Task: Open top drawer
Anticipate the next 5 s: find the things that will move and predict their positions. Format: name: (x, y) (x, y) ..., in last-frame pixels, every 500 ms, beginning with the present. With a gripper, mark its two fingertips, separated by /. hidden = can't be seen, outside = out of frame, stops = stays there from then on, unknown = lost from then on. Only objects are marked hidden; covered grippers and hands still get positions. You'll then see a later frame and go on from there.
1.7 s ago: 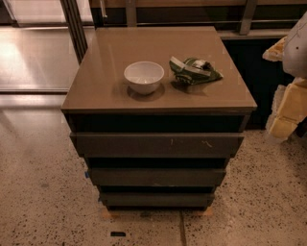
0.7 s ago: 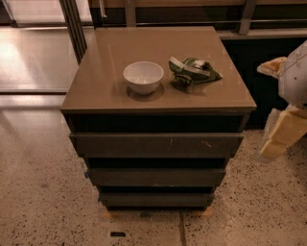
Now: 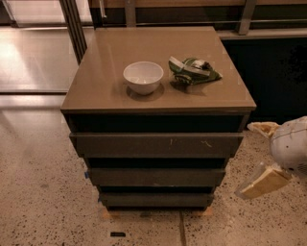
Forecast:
robot gripper: (248, 126)/(239, 195) (243, 137)/(238, 182) (239, 148)/(237, 169) (233, 158)/(234, 163) (229, 157)/(229, 161) (230, 146)/(228, 150) (231, 139)/(229, 143) (230, 138)/(228, 142) (223, 138)/(221, 141) (213, 138)/(211, 141) (208, 138)/(207, 141)

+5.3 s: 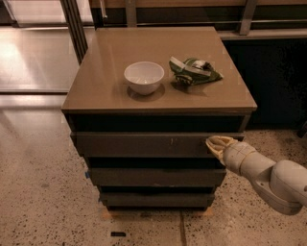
robot gripper: (208, 138)/(206, 141) (209, 137)/(207, 140) (210, 134)/(208, 138) (212, 129)/(210, 133) (213, 122)/(211, 126) (212, 120)/(210, 123) (209, 123)/(207, 127) stops

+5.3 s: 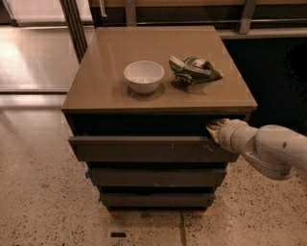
grey top drawer: (156, 146) (156, 148) (156, 151) (156, 153) (156, 157) (156, 160) (156, 163) (155, 166) (155, 169) stops
robot gripper: (208, 123)/(206, 126) (206, 127)/(204, 130) (204, 131)/(202, 134) (207, 137)/(206, 139) (211, 143)/(210, 145) (218, 149)/(217, 151) (223, 155)/(222, 158) (227, 161)/(225, 164) (230, 167)/(228, 170) stops

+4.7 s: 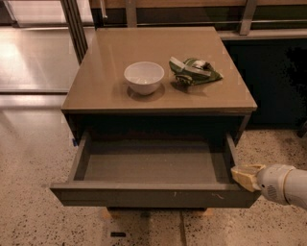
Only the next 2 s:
robot gripper: (233, 168)/(231, 171) (232, 168)/(230, 171) (231, 168)/(229, 171) (246, 157)/(221, 179) (269, 135)/(219, 185)

